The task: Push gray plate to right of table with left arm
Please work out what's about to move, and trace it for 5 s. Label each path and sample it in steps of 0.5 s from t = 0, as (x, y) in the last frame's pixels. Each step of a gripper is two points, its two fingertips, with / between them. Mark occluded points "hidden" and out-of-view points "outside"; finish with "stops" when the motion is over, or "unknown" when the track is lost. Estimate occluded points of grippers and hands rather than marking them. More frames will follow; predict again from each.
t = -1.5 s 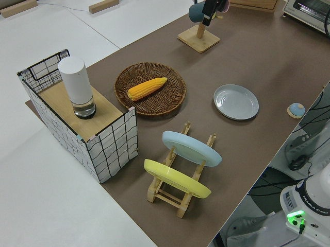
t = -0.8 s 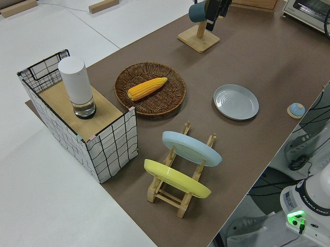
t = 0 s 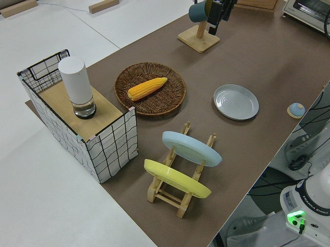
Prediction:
black robot gripper: (212, 34)/(225, 20) (217, 57)/(230, 43) (223, 80)/(234, 65) (223, 92)/(234, 77) (223, 102)/(233, 87) (222, 111)/(232, 96) (221, 118)/(231, 102) (222, 120)/(231, 106) (224, 120)/(231, 108) (227, 120)/(232, 110) (228, 119)/(232, 111)

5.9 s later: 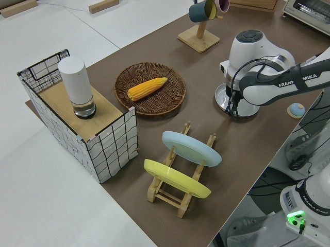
gray plate: (237, 100) (243, 94) (248, 89) (252, 84) (255, 80) (258, 77) (261, 74) (264, 71) (269, 69) (272, 67) (274, 65)
black robot gripper: (230, 115)/(232, 112) (237, 110)/(239, 107) (244, 105)/(246, 101) (250, 100)/(251, 97) (254, 96)/(256, 93) (258, 93)/(259, 89) (261, 89)/(263, 86) (265, 86)/(266, 83) (268, 84)/(269, 80) (270, 81)/(272, 78) (271, 79)/(273, 76)

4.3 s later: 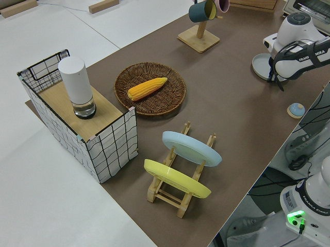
gray plate: (272, 67) (273, 66) (275, 64) (276, 63) (277, 61) stops
black robot gripper: (270, 82)/(272, 79) (271, 80)/(272, 77) (271, 78)/(273, 75) (272, 76)/(274, 73) (273, 74)/(274, 71) (272, 76)/(277, 66) (272, 74)/(279, 62) (271, 71)/(279, 58) (256, 66)/(265, 53) (237, 60)/(248, 46) (225, 50)/(236, 34)

